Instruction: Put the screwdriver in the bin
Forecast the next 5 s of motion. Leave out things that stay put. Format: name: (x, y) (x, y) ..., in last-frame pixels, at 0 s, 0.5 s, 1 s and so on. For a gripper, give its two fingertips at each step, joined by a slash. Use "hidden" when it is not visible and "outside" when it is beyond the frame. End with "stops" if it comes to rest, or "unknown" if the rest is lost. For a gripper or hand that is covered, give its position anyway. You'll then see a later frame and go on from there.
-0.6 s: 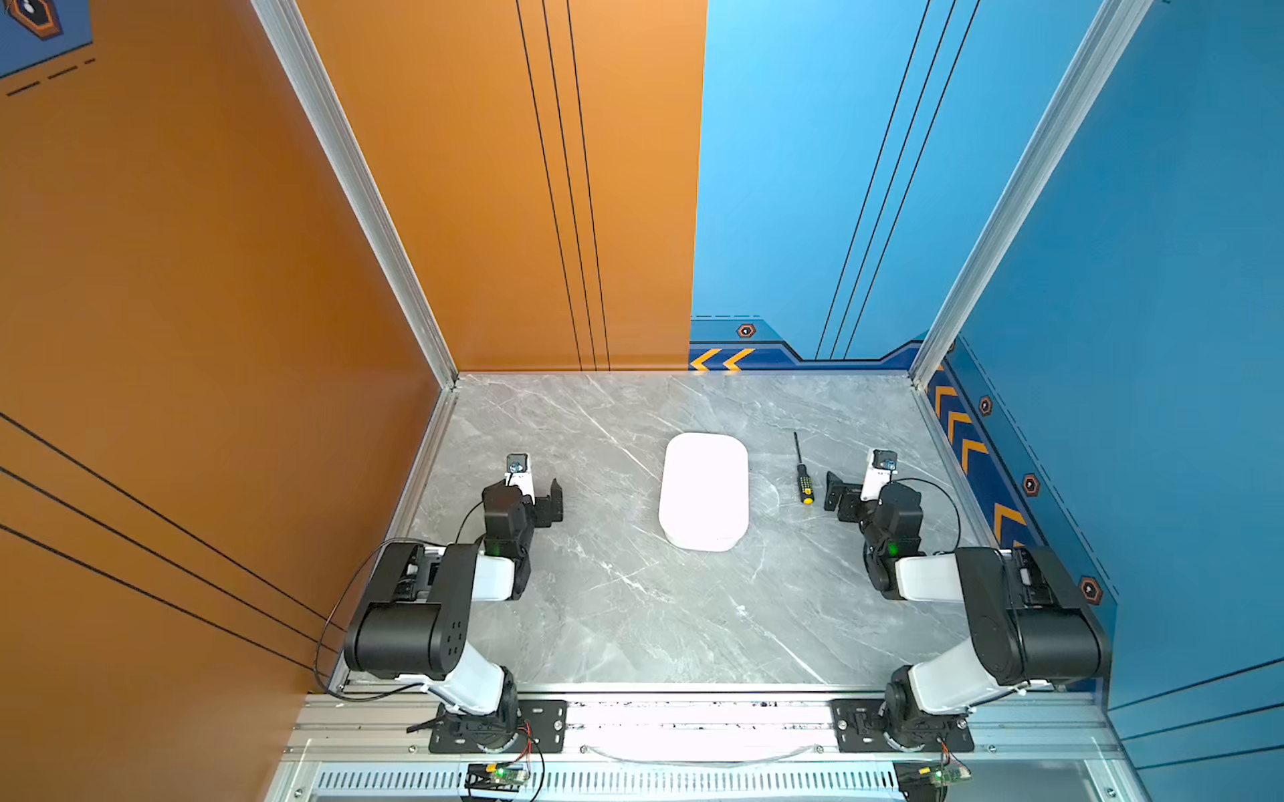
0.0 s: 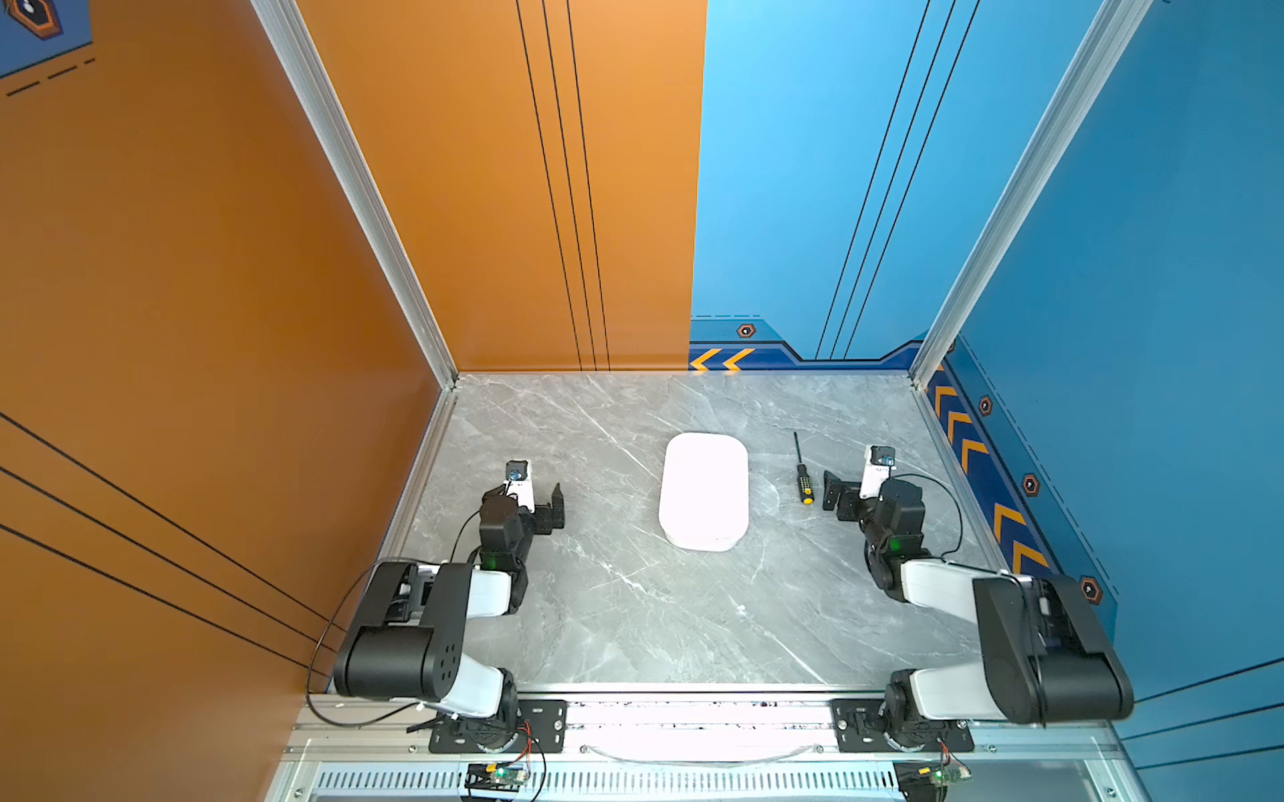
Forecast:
black and yellow screwdriver: (802, 473) (802, 473) (802, 473) (802, 473) (802, 473) (802, 471) (802, 465) (753, 439) (718, 469) (709, 484) (706, 498)
left gripper: (558, 483)/(556, 491) (593, 475)/(586, 492) (626, 472)/(613, 495) (645, 482)/(627, 505) stops
right gripper: (825, 499)/(827, 471) (812, 486)/(814, 459) (800, 476)/(805, 454) (789, 483)/(807, 477) (794, 489)/(810, 485) (796, 488)/(810, 486) (796, 483)/(808, 483) (744, 462)/(758, 463) (708, 491)/(722, 493) (699, 506)/(713, 508) (696, 518)/(710, 520)

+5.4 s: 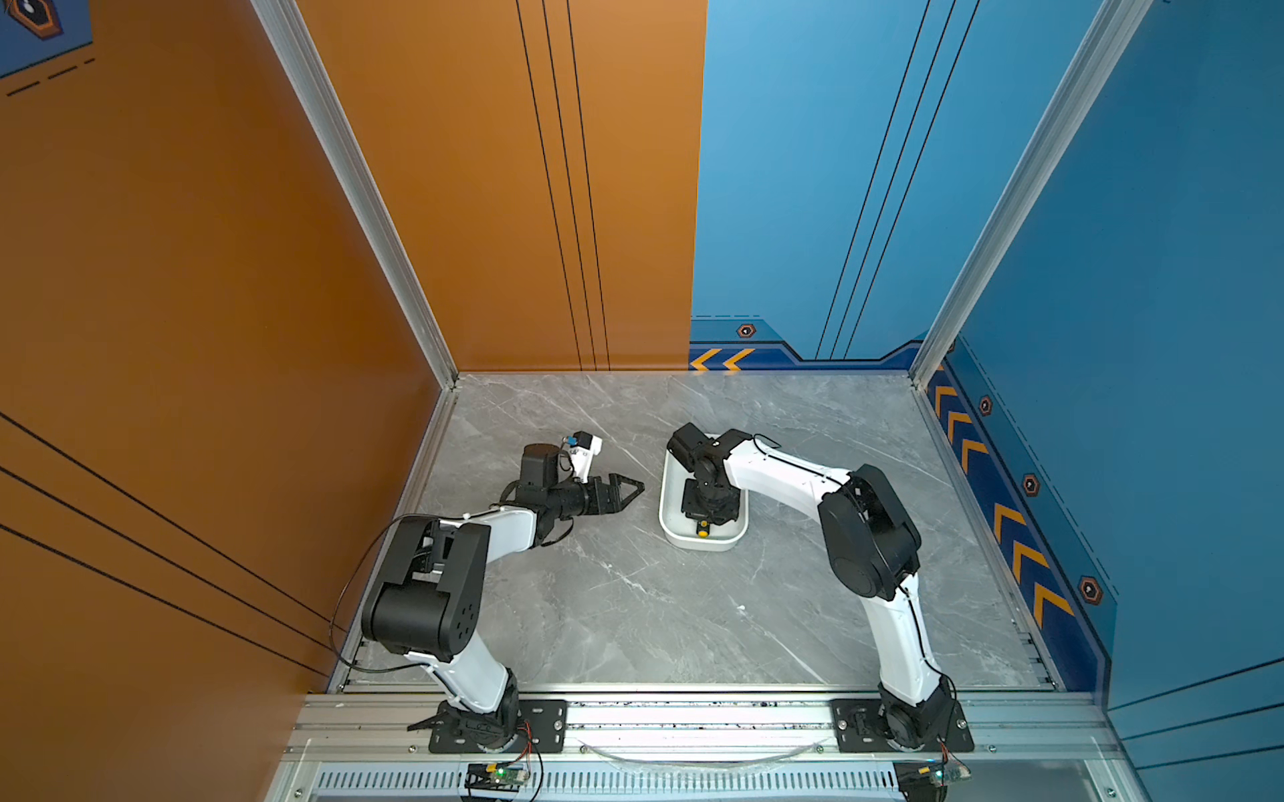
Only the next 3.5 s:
left gripper: (644, 483)/(626, 503) (642, 483)/(626, 503) (642, 483)/(626, 503) (614, 475)/(602, 499) (550, 483)/(546, 495) (546, 487)/(544, 497) (552, 479)/(550, 489) (558, 479)/(554, 489)
right gripper: (696, 521)/(710, 523) (696, 521)/(712, 523) (690, 517)/(718, 519) (747, 453)/(759, 449) (851, 509)/(853, 481) (845, 507)/(845, 477) (836, 505)/(836, 477) (823, 503)/(823, 475)

